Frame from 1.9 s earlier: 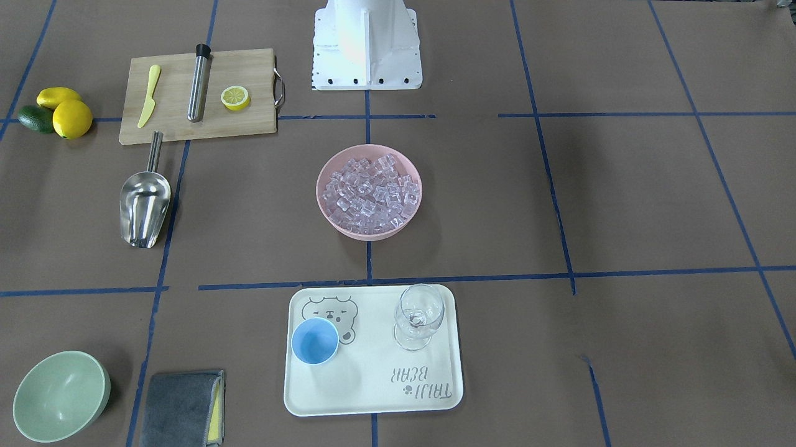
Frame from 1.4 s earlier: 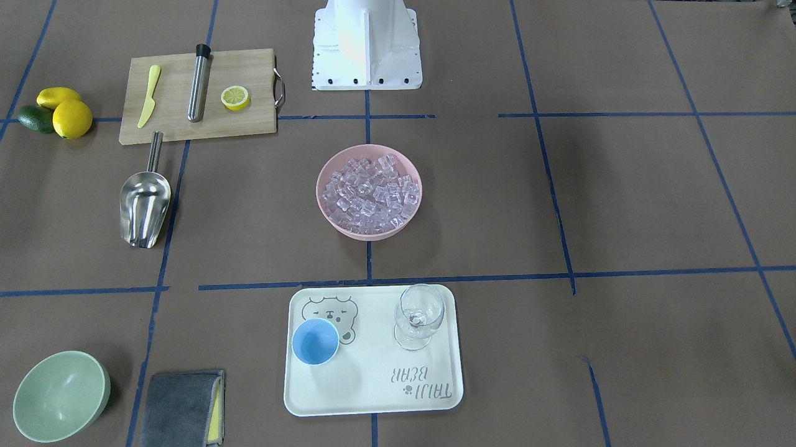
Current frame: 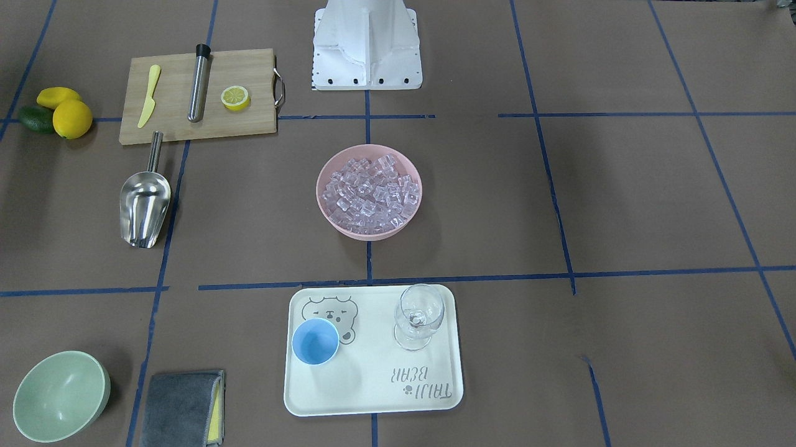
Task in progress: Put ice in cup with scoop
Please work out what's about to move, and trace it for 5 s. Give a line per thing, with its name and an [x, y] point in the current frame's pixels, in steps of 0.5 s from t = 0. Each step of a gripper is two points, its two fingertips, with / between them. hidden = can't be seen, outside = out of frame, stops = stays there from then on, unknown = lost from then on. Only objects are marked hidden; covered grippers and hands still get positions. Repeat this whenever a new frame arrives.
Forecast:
robot's left gripper: outside outside [764, 239]/[712, 204] [631, 223]/[601, 184] [524, 215]/[508, 176] [449, 209]/[440, 173] [426, 211]/[418, 175] [419, 212]/[411, 177] stops
robot's right gripper: outside outside outside outside outside outside outside outside outside [66, 141]/[19, 145] [150, 150]/[105, 152]

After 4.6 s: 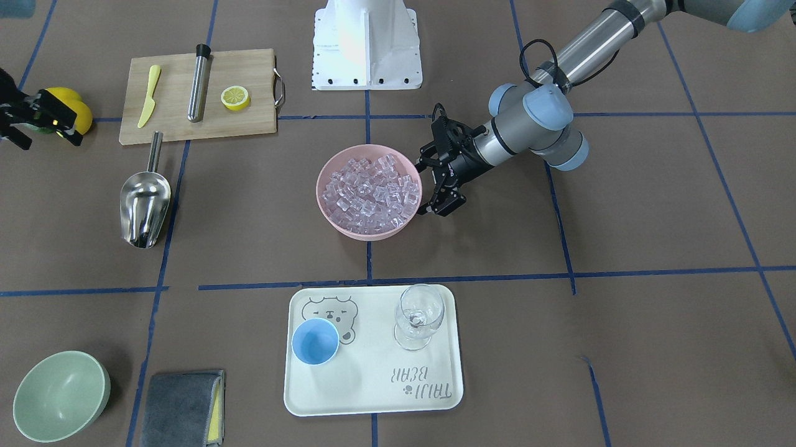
metal scoop: [146, 200] [146, 200] [146, 200] [146, 200] [154, 197] [162, 193] [174, 185] [201, 172] [246, 159] [276, 154] [288, 153]
robot's right gripper: [78, 142]/[31, 146] [158, 151]/[113, 152] [181, 154]/[139, 153] [177, 155]/[149, 154] [167, 153]/[157, 153] [167, 148]/[157, 149] [157, 147]/[147, 153] [161, 139]/[152, 146] [204, 118]/[194, 124] [223, 111]/[215, 119] [251, 108]/[244, 117]

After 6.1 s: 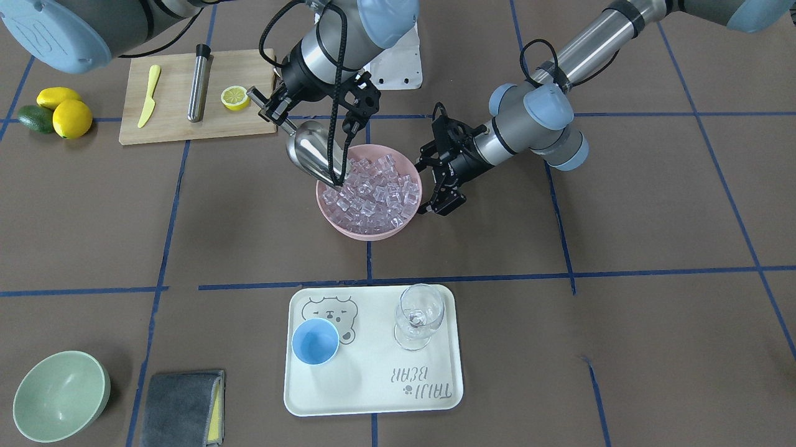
metal scoop: [312, 149] [327, 161] [341, 173] [346, 179] [348, 183] [348, 188] [347, 190] [347, 184] [336, 178] [322, 172] [305, 181]
small portion of clear ice cubes: [376, 199] [376, 199] [376, 199] [377, 200] [379, 203] [379, 205] [379, 205] [379, 197] [365, 191] [348, 187] [328, 199]
robot's right gripper: [270, 108]/[265, 116] [280, 113]/[275, 121] [299, 132]/[294, 141] [309, 147]/[304, 155] [306, 157]/[301, 165] [300, 161]/[295, 168] [301, 167]/[295, 174] [298, 158]/[292, 166] [300, 154]/[294, 161] [277, 141]/[271, 148] [246, 146]/[236, 153]

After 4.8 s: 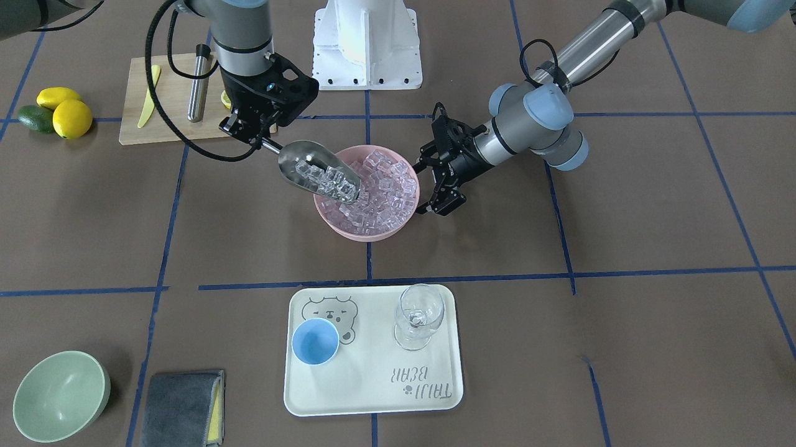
metal scoop: [312, 168] [290, 212] [267, 257] [251, 290] [255, 288] [259, 286] [262, 284] [261, 284] [260, 284] [232, 268] [165, 231]
small portion of clear ice cubes: [336, 184] [311, 232] [286, 280] [269, 316] [274, 313] [280, 310] [287, 310] [301, 322] [314, 334] [322, 341] [322, 341]
robot's right gripper: [256, 141]/[248, 148] [234, 170]/[223, 177] [221, 213]/[209, 219] [212, 225]/[200, 232] [217, 221]/[205, 228] [215, 216]/[203, 224] [214, 217]/[202, 225] [211, 216]/[200, 225] [211, 215]/[199, 224] [195, 206]/[181, 213] [164, 155]/[148, 157]

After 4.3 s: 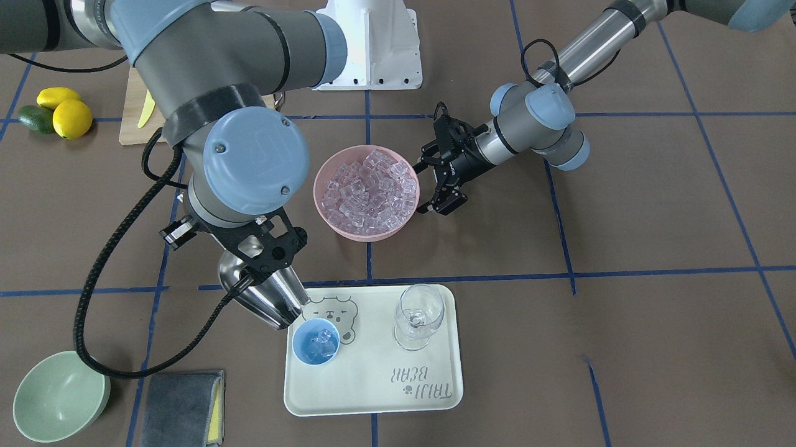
metal scoop: [260, 284] [193, 246] [131, 210] [132, 201] [135, 193] [146, 194] stops
robot's right gripper: [205, 213]/[193, 221] [182, 181]/[167, 185] [145, 142]/[130, 142] [133, 146]/[121, 146] [155, 141]/[145, 141] [165, 147]/[155, 147] [167, 147]/[157, 147] [168, 148]/[158, 147] [169, 149]/[159, 149] [177, 151]/[151, 150] [152, 172]/[106, 172]

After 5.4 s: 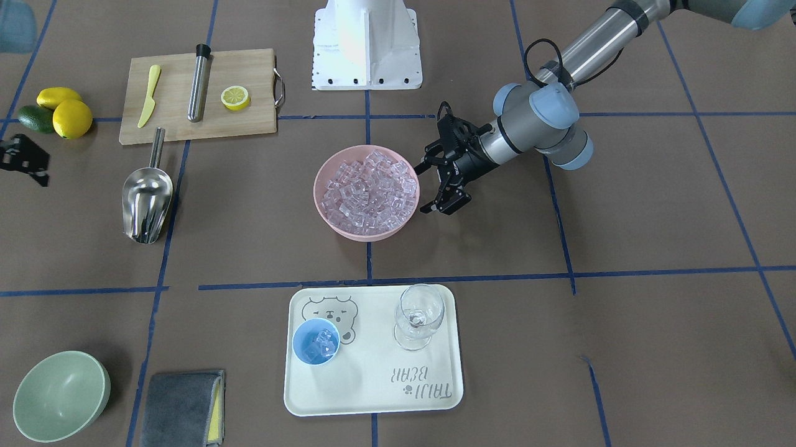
robot's left gripper: [422, 211]/[414, 176] [435, 220]/[425, 184] [562, 270]/[534, 232] [734, 285]/[684, 251] outside/[793, 244] outside outside stops
robot's right gripper: [46, 182]/outside outside outside stops

